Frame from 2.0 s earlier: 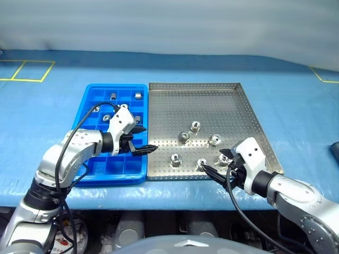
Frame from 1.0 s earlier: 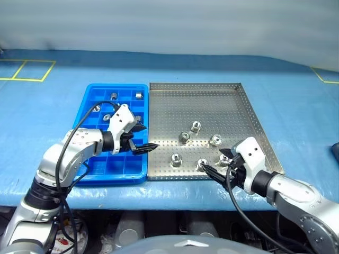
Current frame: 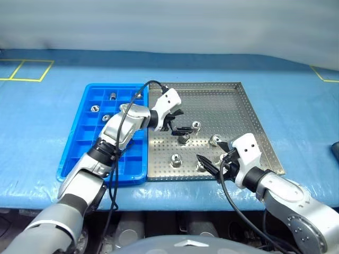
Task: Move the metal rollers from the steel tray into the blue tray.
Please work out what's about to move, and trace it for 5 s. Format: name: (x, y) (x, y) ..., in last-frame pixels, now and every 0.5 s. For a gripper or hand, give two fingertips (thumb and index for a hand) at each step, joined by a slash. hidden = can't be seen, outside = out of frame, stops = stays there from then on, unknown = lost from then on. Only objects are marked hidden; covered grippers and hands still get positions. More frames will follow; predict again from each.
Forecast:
metal roller: (184, 138) (182, 137) (182, 137) (174, 117) (132, 101) (108, 111) hidden hidden (89, 134) (87, 135) (85, 136)
metal roller: (176, 160) (175, 159) (174, 159) (174, 159) (178, 161) (182, 160) (184, 160) (181, 161) (177, 159) stops
metal roller: (216, 140) (213, 139) (213, 139) hidden (221, 141) (223, 142) (226, 144) hidden (216, 140) (215, 139) (213, 139)
blue compartment tray: (107, 132) (104, 134) (104, 134) (104, 134) (111, 131) (116, 129) (120, 128) (115, 130) (108, 132) (106, 133) (104, 134)
left gripper: (184, 113)/(194, 130) (186, 125)/(192, 139) (184, 132)/(188, 142) (174, 112)/(182, 121) (131, 96)/(141, 103) (103, 111)/(115, 114) (98, 120)/(113, 123) (164, 82)/(183, 97) (192, 117)/(203, 133) (191, 119)/(200, 130) (190, 120)/(196, 127)
right gripper: (197, 155)/(217, 143) (197, 156)/(218, 146) (196, 155)/(217, 145) (183, 147)/(204, 135) (168, 146)/(186, 129) (162, 150)/(179, 132) (163, 152)/(180, 135) (179, 150)/(198, 137) (188, 155)/(209, 144) (187, 153)/(208, 142) (187, 152)/(208, 141)

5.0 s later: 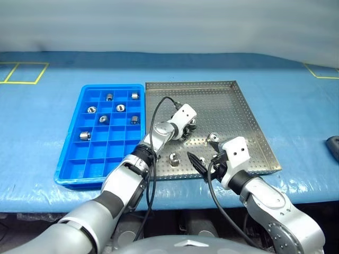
metal roller: (85, 136) hidden hidden hidden hidden hidden (84, 136) (84, 136) (83, 136) (93, 132) (108, 125)
metal roller: (192, 123) (165, 123) (131, 126) (111, 131) (115, 139) (109, 143) hidden hidden (97, 150) hidden (123, 140)
metal roller: (174, 159) hidden hidden hidden hidden (180, 160) (176, 160) (175, 157) (177, 150) (155, 133) (113, 127)
metal roller: (213, 139) (219, 141) (226, 144) (230, 146) (230, 146) (222, 143) (215, 139) (212, 138) (211, 138) (220, 142) (234, 148)
blue compartment tray: (104, 134) (112, 132) (121, 129) (127, 127) (127, 127) (116, 130) (107, 133) (104, 134) (103, 134) (114, 131) (130, 127)
left gripper: (190, 120)/(196, 127) (162, 120)/(172, 126) (126, 123)/(139, 128) (105, 126)/(121, 132) (113, 123)/(134, 132) (156, 112)/(168, 130) (174, 131)/(174, 152) (178, 145)/(175, 164) (179, 144)/(178, 157) (152, 127)/(160, 136) (108, 123)/(122, 128)
right gripper: (187, 152)/(208, 141) (176, 153)/(194, 139) (162, 155)/(176, 136) (154, 156)/(167, 135) (156, 156)/(171, 136) (179, 162)/(197, 147) (189, 167)/(209, 154) (188, 165)/(209, 154) (185, 160)/(206, 149) (170, 158)/(188, 142) (152, 157)/(165, 137)

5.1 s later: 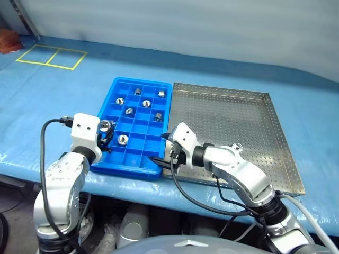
metal roller: (111, 124) (130, 120) (148, 116) (143, 116) (127, 119) (119, 121) hidden hidden hidden hidden hidden
metal roller: (123, 140) (140, 136) (156, 133) (151, 133) (137, 135) (130, 137) (129, 137) (128, 138) hidden (119, 140) (115, 141)
metal roller: (105, 126) (106, 126) (111, 123) (124, 130) (124, 136) (120, 136) hidden hidden hidden hidden hidden
metal roller: (236, 149) (254, 162) (271, 176) (267, 172) (251, 160) (243, 155) (242, 154) (239, 153) (231, 148) stops
metal roller: hidden hidden (277, 203) (270, 195) (256, 182) (249, 176) (248, 175) (245, 174) (238, 169) stops
blue compartment tray: (133, 126) (150, 125) (168, 124) (163, 123) (148, 124) (141, 125) (139, 125) (135, 126) (127, 127) stops
left gripper: (100, 123)/(114, 126) (100, 123)/(115, 127) (104, 120)/(120, 123) (117, 127)/(131, 132) (117, 131)/(135, 138) (113, 130)/(134, 137) (118, 126)/(138, 132) (124, 123)/(141, 129) (119, 130)/(135, 137) (114, 132)/(131, 138) (109, 137)/(127, 141)
right gripper: (148, 157)/(160, 135) (144, 162)/(156, 139) (141, 166)/(153, 142) (146, 166)/(158, 143) (149, 166)/(161, 144) (148, 166)/(160, 144) stops

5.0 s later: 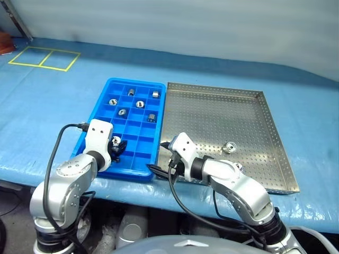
metal roller: hidden hidden (108, 122) (108, 122) (108, 122) (108, 122) (108, 122) (112, 120) (122, 117) (117, 119) (99, 126)
metal roller: (115, 141) (115, 139) (117, 137) (118, 137) (118, 137) (117, 137) (115, 138) (119, 135) (127, 133) (123, 135) (108, 142)
metal roller: hidden hidden (105, 139) (105, 139) (105, 139) (105, 137) (104, 132) (99, 141) (102, 139) (102, 145) (86, 155)
metal roller: (229, 148) (232, 149) (235, 150) (236, 151) (236, 151) (236, 151) (236, 151) (240, 154) (249, 160) (245, 158) (230, 149)
metal roller: (237, 168) (239, 170) (241, 171) (242, 172) (242, 172) (242, 172) (243, 172) (246, 175) (255, 182) (251, 180) (238, 170)
blue compartment tray: (124, 127) (126, 126) (129, 126) (131, 125) (131, 125) (131, 125) (131, 125) (134, 125) (143, 123) (138, 125) (120, 128)
left gripper: (109, 137)/(127, 141) (103, 134)/(124, 138) (100, 128)/(124, 133) (99, 130)/(123, 134) (99, 133)/(122, 138) (100, 134)/(119, 139) (97, 129)/(114, 132) (92, 138)/(109, 140) (94, 135)/(111, 138) (105, 133)/(127, 138) (147, 120)/(165, 131)
right gripper: (146, 165)/(159, 144) (147, 165)/(159, 145) (147, 166)/(159, 146) (147, 166)/(160, 146) (147, 167)/(160, 147) (147, 166)/(160, 146) (147, 165)/(160, 145) (144, 167)/(158, 146) (142, 169)/(154, 147) (147, 168)/(162, 147) (172, 162)/(191, 149)

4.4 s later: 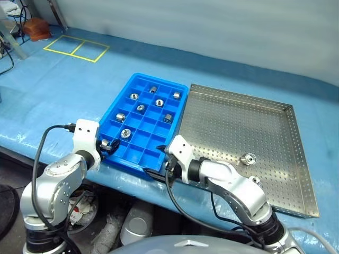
metal roller: (121, 117) (103, 125) (85, 132) (74, 138) (73, 140) (73, 140) (73, 140) hidden (94, 129) stops
metal roller: (126, 134) (111, 141) (96, 148) (87, 153) (85, 155) (85, 155) (85, 155) hidden hidden hidden hidden
metal roller: (105, 143) (89, 153) (73, 163) (63, 171) (61, 173) (61, 173) (63, 172) (69, 166) hidden hidden hidden
metal roller: (248, 159) (233, 151) (218, 142) (209, 138) (207, 137) (207, 137) (197, 109) (148, 92) (129, 112) (127, 122) (125, 123)
metal roller: (254, 182) (240, 172) (227, 162) (218, 157) (216, 156) (216, 156) (216, 155) hidden (232, 162) stops
metal roller: hidden hidden (201, 166) (197, 164) (195, 162) (195, 162) (196, 163) (201, 166) hidden hidden hidden
blue compartment tray: (142, 124) (124, 128) (105, 132) (95, 136) (93, 138) (93, 138) (94, 137) (104, 133) (113, 130) stops
left gripper: (97, 135)/(119, 140) (139, 123)/(157, 132) (181, 110)/(196, 125) (194, 123)/(211, 133) (202, 131)/(218, 142) (203, 132)/(211, 140) (190, 105)/(202, 114) (140, 89)/(155, 94) (122, 110)/(136, 115) (120, 119)/(133, 124) (119, 120)/(131, 124)
right gripper: (142, 169)/(156, 147) (167, 164)/(185, 149) (192, 158)/(215, 150) (201, 160)/(226, 155) (198, 159)/(223, 153) (197, 156)/(221, 151) (186, 150)/(210, 142) (167, 146)/(187, 132) (156, 150)/(174, 134) (155, 151)/(173, 135) (157, 152)/(176, 137)

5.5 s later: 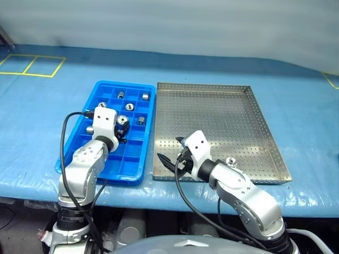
metal roller: (92, 130) (92, 130) (90, 130) (88, 131) (84, 133) (80, 136) (81, 135) (82, 135) (90, 130) (103, 124) (113, 121)
metal roller: hidden hidden hidden hidden hidden (92, 151) (92, 151) (93, 150) (100, 146) (112, 140) (122, 137)
metal roller: hidden (77, 158) (77, 160) (76, 161) (72, 165) (69, 168) (69, 168) (69, 167) (77, 160) hidden hidden
metal roller: (122, 121) (122, 129) (121, 130) (119, 132) (116, 133) (112, 134) (112, 134) (113, 134) hidden (135, 127) (142, 126)
metal roller: (230, 162) (231, 162) hidden hidden hidden (223, 158) (222, 158) (220, 146) (185, 120) (163, 125) (154, 134)
metal roller: hidden hidden hidden (207, 167) (204, 165) (201, 164) (201, 165) (201, 165) (207, 167) (214, 173) (228, 153)
blue compartment tray: (111, 131) (111, 131) (110, 131) (108, 131) (104, 133) (100, 134) (100, 134) (101, 133) (110, 131) (122, 128) (133, 125)
left gripper: (115, 118)/(128, 122) (115, 126)/(128, 131) (132, 122)/(148, 131) (154, 117)/(173, 131) (169, 131)/(184, 151) (183, 145)/(195, 170) (185, 148)/(197, 174) (176, 134)/(191, 155) (138, 116)/(159, 129) (123, 126)/(146, 138) (124, 130)/(146, 141)
right gripper: (157, 153)/(175, 138) (157, 153)/(175, 138) (169, 154)/(189, 140) (185, 154)/(206, 142) (198, 154)/(218, 147) (211, 153)/(231, 152) (213, 159)/(228, 157) (214, 148)/(226, 143) (181, 126)/(191, 117) (160, 132)/(168, 122) (152, 140)/(159, 130)
human hand: outside outside outside outside outside outside outside outside outside (220, 178)/(216, 167) (228, 160)/(221, 149)

